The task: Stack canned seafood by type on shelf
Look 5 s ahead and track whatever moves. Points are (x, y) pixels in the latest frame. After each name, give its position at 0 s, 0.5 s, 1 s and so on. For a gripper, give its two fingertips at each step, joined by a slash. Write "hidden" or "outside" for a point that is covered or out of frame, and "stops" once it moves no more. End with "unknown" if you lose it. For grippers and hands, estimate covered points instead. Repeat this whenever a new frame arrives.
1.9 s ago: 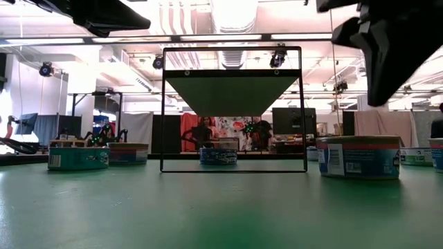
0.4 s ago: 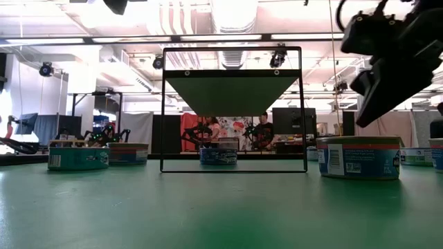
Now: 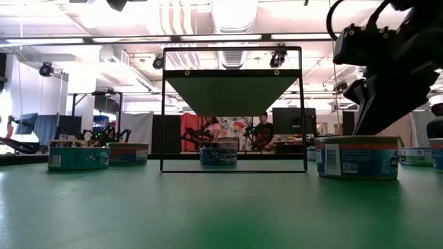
blue tuna can with red stripe: (357, 158) (399, 160) stops
robot's left gripper: outside outside (144, 20)/(144, 20) (135, 38)/(135, 38) outside outside outside outside outside outside outside
robot's right gripper: (365, 146)/(365, 146) (393, 125)/(393, 126) (399, 120)/(399, 120) (386, 116)/(386, 116) (368, 113)/(362, 115) (367, 112)/(357, 116) (365, 111)/(356, 115) (375, 111)/(365, 117) (383, 119)/(367, 125) (384, 136)/(370, 143) (379, 140)/(373, 143)

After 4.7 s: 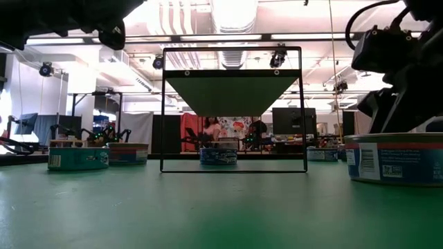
blue tuna can with red stripe: (399, 160) (401, 160) (407, 160) (412, 160) (412, 160) (407, 160) (399, 159) (394, 159) stops
robot's left gripper: outside outside outside outside outside outside outside outside (159, 44)/(159, 44) (154, 62)/(154, 62) (169, 48)/(169, 48)
robot's right gripper: (384, 140)/(371, 145) (376, 141)/(375, 141) (379, 134)/(379, 134) (391, 119)/(391, 119) (403, 123)/(402, 123) (402, 140)/(402, 140) (372, 115)/(371, 115) (394, 131)/(394, 131) (374, 130)/(374, 130) (396, 123)/(396, 123) (382, 127)/(382, 127)

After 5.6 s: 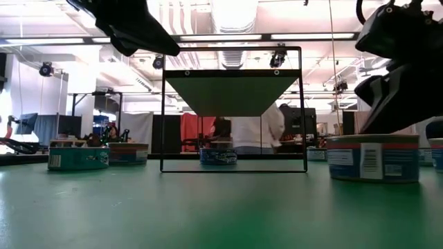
blue tuna can with red stripe: (373, 158) (367, 158) (367, 158) (367, 158) (367, 158) (367, 158) (367, 158) (367, 158) (372, 159) (376, 159) (383, 159)
robot's left gripper: (178, 52)/(178, 52) (179, 49)/(179, 49) (179, 49)/(179, 49) (180, 47)/(180, 47) (181, 46)/(181, 46) (181, 46)/(181, 46) (183, 44)/(183, 44) (183, 43)/(183, 43) (183, 44)/(183, 44) (181, 45)/(181, 45) (186, 37)/(186, 37)
robot's right gripper: (365, 143)/(364, 143) (353, 119)/(353, 119) (360, 123)/(359, 123) (361, 125)/(361, 125) (361, 125)/(361, 125) (362, 126)/(362, 126) (362, 127)/(362, 127) (373, 126)/(373, 126) (382, 133)/(382, 133) (396, 141)/(395, 141) (399, 121)/(398, 121)

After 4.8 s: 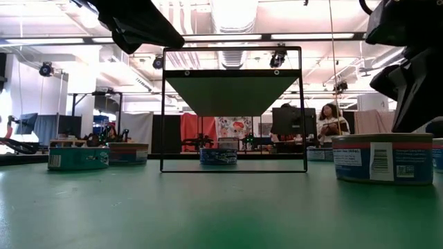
blue tuna can with red stripe: (383, 159) (383, 159) (383, 159) (383, 159) (383, 159) (383, 159) (384, 159) (390, 159) (399, 160) stops
robot's left gripper: (182, 43)/(182, 43) (195, 22)/(195, 22) (216, 4)/(216, 4) outside stops
robot's right gripper: (400, 130)/(400, 130) (391, 108)/(390, 108) (361, 107)/(361, 107) (359, 107)/(359, 107) (361, 107)/(357, 107) (372, 110)/(357, 114) (370, 136)/(351, 135) (387, 143)/(359, 142) (397, 160)/(367, 159) (392, 161)/(363, 157) (391, 161)/(362, 157)

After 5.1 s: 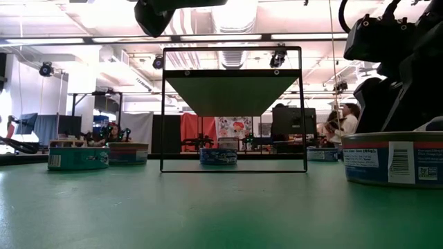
blue tuna can with red stripe: (399, 160) (384, 160) (379, 159) (375, 159) (374, 159) (370, 159) (377, 160) (392, 160) (391, 160) (388, 160) (392, 160)
robot's right gripper: (390, 161)/(363, 157) (377, 156)/(354, 152) (372, 154)/(350, 149) (368, 152)/(346, 147) (367, 151)/(345, 146) (361, 146)/(340, 143) (373, 149)/(350, 152) (365, 100)/(344, 115) (385, 125)/(357, 137) (389, 147)/(364, 152) (376, 152)/(373, 153)

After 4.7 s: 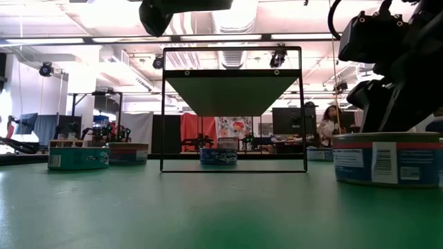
blue tuna can with red stripe: (386, 160) (397, 160) (399, 160) (410, 160) (410, 161) (409, 161) (409, 161) (410, 161) (416, 161) (419, 155) hidden
robot's left gripper: (232, 2)/(232, 2) (232, 2)/(232, 2) (232, 3)/(232, 3) (232, 2)/(232, 2) (198, 34)/(198, 34) (175, 47)/(175, 47) (179, 48)/(179, 48) (180, 46)/(180, 46) (182, 43)/(182, 43) stops
robot's right gripper: (386, 151)/(370, 154) (375, 153)/(375, 153) (375, 140)/(375, 140) (377, 113)/(377, 113) (442, 105)/(441, 105) outside (433, 137)/(432, 137) outside outside outside outside

